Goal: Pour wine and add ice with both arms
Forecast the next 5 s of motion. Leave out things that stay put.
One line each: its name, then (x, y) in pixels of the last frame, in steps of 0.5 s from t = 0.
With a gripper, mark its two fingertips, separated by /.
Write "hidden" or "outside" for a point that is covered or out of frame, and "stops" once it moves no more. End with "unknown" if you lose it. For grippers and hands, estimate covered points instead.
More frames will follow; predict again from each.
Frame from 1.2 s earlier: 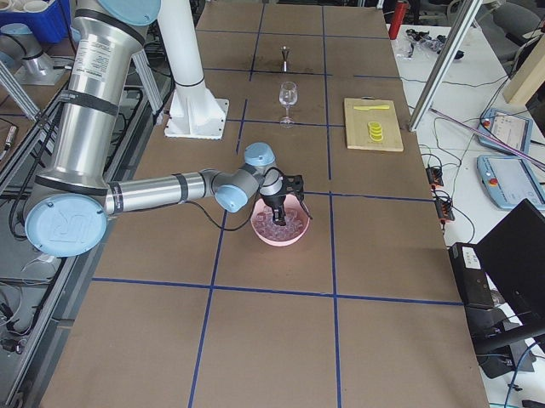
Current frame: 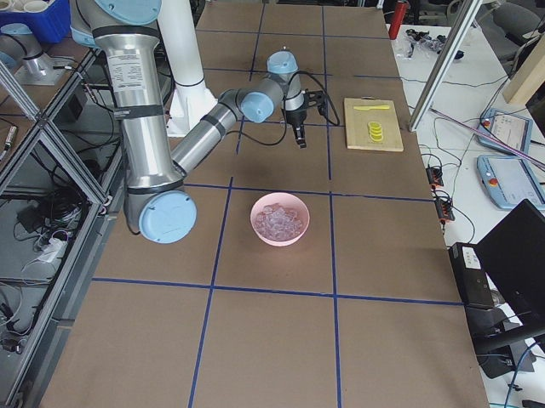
clear ice cube: (303, 147) (297, 110) (293, 86) (290, 86) (288, 86) (288, 92) (288, 97) stops
robot's right gripper: (302, 138)/(303, 143) (296, 98)/(296, 103) (293, 82)/(293, 86) (289, 82)/(289, 86) (288, 81)/(287, 88) (295, 75)/(295, 88) (321, 101)/(326, 116) (336, 156)/(347, 175) (310, 224)/(317, 249) (287, 248)/(291, 275) (283, 254)/(284, 283)

